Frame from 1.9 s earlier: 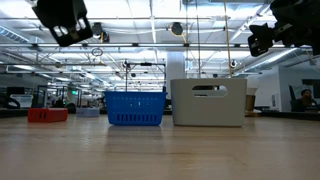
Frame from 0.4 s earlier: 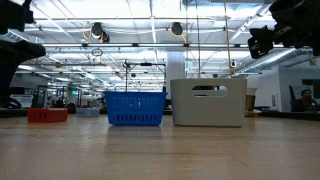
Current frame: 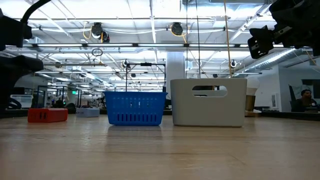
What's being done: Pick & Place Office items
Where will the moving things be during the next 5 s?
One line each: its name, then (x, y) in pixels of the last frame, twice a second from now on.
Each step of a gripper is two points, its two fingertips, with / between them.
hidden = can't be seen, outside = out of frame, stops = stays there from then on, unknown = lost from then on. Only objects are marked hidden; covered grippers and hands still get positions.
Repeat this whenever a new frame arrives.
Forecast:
pink charger plug: hidden hidden hidden (0, 114) (4, 116) (22, 112) (74, 83) (110, 26) (115, 26) (132, 17) (146, 13)
robot's left gripper: outside outside outside outside (18, 122)/outside (33, 120)/(17, 124) (91, 95)/(81, 97) (119, 29)/(116, 25) (120, 30)/(121, 28) (139, 10)/(138, 6) (154, 9)/(153, 3)
robot's right gripper: (270, 16)/(250, 30) (270, 17)/(250, 31) (270, 17)/(250, 31) (270, 17)/(250, 31) (270, 17)/(251, 31) (270, 17)/(251, 32) (269, 17)/(250, 32) (269, 18)/(250, 32) (246, 23)/(234, 36) (213, 30)/(209, 39) (172, 23)/(171, 31)

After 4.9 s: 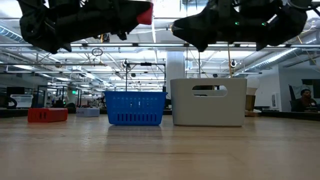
pink charger plug: (143, 13) (156, 12) (168, 10) (171, 10) (171, 10) (171, 8) (171, 8) (180, 13) (191, 20) (202, 27) (213, 48)
robot's left gripper: (150, 11)/(150, 5) (171, 12)/(170, 5) (177, 10)/(177, 3) (177, 13)/(177, 3) (177, 12)/(177, 3) (174, 5)/outside (167, 0)/outside (145, 14)/(147, 2) (125, 29)/(125, 18) (103, 50)/(101, 41) (101, 48)/(100, 39)
robot's right gripper: (177, 24)/(176, 32) (167, 14)/(167, 26) (168, 11)/(167, 20) (168, 11)/(168, 17) (168, 11)/(168, 17) (168, 9)/(168, 15) (168, 11)/(168, 16) (172, 16)/(172, 21) (185, 16)/(183, 21) (199, 31)/(198, 36) (211, 50)/(210, 54)

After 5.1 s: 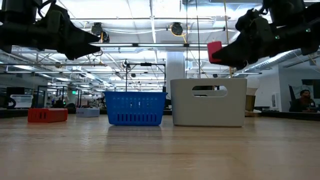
pink charger plug: (215, 53) (208, 58) (197, 84) (195, 94) hidden hidden hidden hidden hidden hidden hidden
robot's left gripper: (101, 48)/(100, 39) (101, 53)/(100, 45) (101, 54)/(100, 45) (100, 55)/(100, 46) (100, 56)/(100, 47) (100, 56)/(100, 47) (100, 58)/(100, 47) (100, 63)/(100, 51) (98, 79)/(103, 72) (97, 84)/(104, 78) (97, 85)/(103, 79)
robot's right gripper: (212, 55)/(211, 59) (207, 61)/(206, 66) (191, 85)/(191, 88) (194, 95)/(194, 97) (194, 95)/(194, 97) (183, 68)/(181, 75) (203, 30)/(196, 40) (221, 28)/(216, 36) (234, 20)/(228, 28) (237, 31)/(232, 37) (237, 43)/(233, 47)

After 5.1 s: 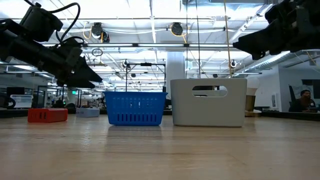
pale grey power adapter: (87, 112) (87, 112) (87, 112) (88, 112) (93, 112) (94, 112) (94, 112) (94, 112) (95, 112) (93, 103) (112, 66)
robot's left gripper: (96, 86)/(103, 80) (96, 87)/(103, 81) (79, 98)/(92, 94) (77, 104)/(92, 105) (82, 108)/(97, 108) (89, 107)/(104, 105) (88, 113)/(104, 112) (85, 117)/(100, 118) (86, 117)/(95, 119) (89, 104)/(97, 107) (111, 73)/(116, 66)
robot's right gripper: (238, 40)/(234, 44) (242, 44)/(238, 49) (241, 45)/(238, 50) (241, 45)/(238, 50) (241, 45)/(238, 50) (241, 45)/(238, 50) (241, 45)/(238, 50) (241, 45)/(238, 50) (241, 45)/(238, 50) (241, 45)/(238, 50) (240, 49)/(237, 54)

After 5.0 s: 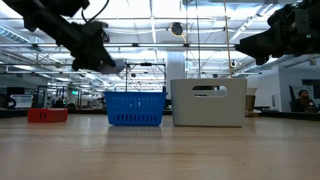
pale grey power adapter: (112, 66) (122, 37) (131, 39) (137, 34) (135, 29) (134, 24) (133, 19) (134, 19) (139, 19) (157, 16) (176, 14)
robot's left gripper: (111, 73)/(116, 66) (122, 47)/(121, 32) (131, 50)/(130, 31) (137, 45)/(134, 24) (135, 42)/(132, 20) (134, 36)/(129, 12) (134, 32)/(129, 7) (136, 31)/(131, 6) (138, 34)/(132, 8) (140, 28)/outside (130, 33)/(121, 14)
robot's right gripper: (240, 49)/(237, 54) (234, 52)/(231, 56) (211, 48)/(210, 52) (177, 40)/(176, 43) (147, 24)/(147, 24) (144, 20)/(143, 20) (144, 17)/(143, 17) (144, 18)/(143, 19) (144, 17)/(143, 18) (146, 17)/(144, 19) (175, 10)/(172, 14)

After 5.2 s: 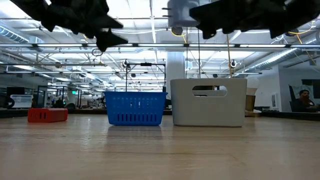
pale grey power adapter: (183, 13) (196, 34) (198, 61) (197, 86) (198, 91) (198, 92) hidden hidden hidden hidden hidden
robot's left gripper: (128, 42)/(123, 27) (120, 59)/(119, 51) (108, 59)/(106, 49) (105, 62)/(104, 53) (104, 65)/(104, 57) (104, 65)/(104, 57) (104, 65)/(104, 57) (105, 62)/(105, 53) (105, 62)/(105, 50) stops
robot's right gripper: (190, 12)/(185, 17) (203, 34)/(200, 38) (203, 60)/(202, 63) (199, 82)/(199, 84) (199, 86)/(200, 87) (200, 87)/(201, 88) (198, 85)/(199, 86) (198, 58)/(197, 61) (218, 21)/(213, 27) (234, 19)/(228, 26) (242, 26)/(236, 32)

